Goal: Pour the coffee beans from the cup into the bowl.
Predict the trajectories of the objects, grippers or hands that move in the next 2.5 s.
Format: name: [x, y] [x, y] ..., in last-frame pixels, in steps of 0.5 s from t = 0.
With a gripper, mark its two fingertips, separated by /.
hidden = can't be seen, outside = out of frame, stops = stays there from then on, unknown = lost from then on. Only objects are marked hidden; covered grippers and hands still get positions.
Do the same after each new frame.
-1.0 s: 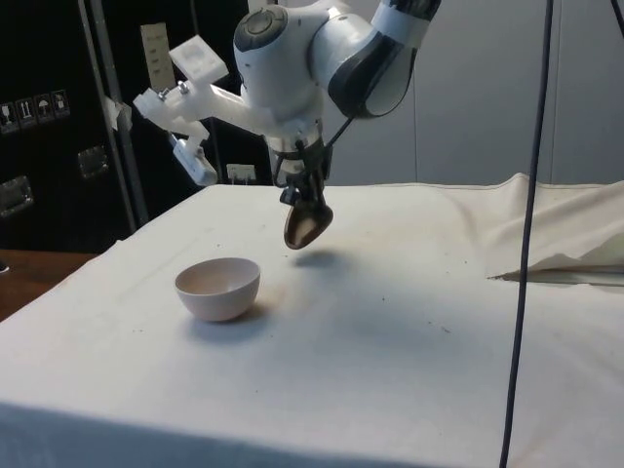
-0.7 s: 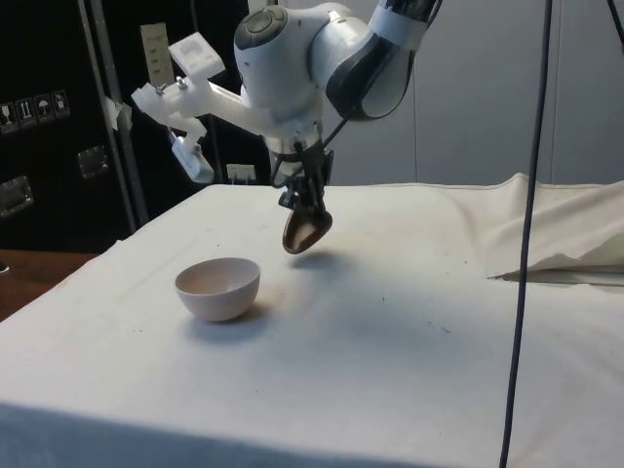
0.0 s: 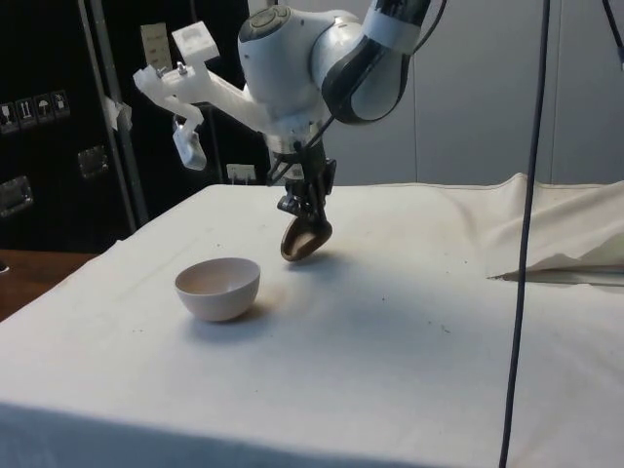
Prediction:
brown wooden cup: [306, 238] [305, 242] [307, 244] [310, 247] stops
robot gripper: [313, 227]/[319, 225] [315, 233]/[321, 231] [318, 235]/[324, 234] [320, 237]/[328, 235] [316, 235]/[335, 227] [305, 236]/[342, 214]

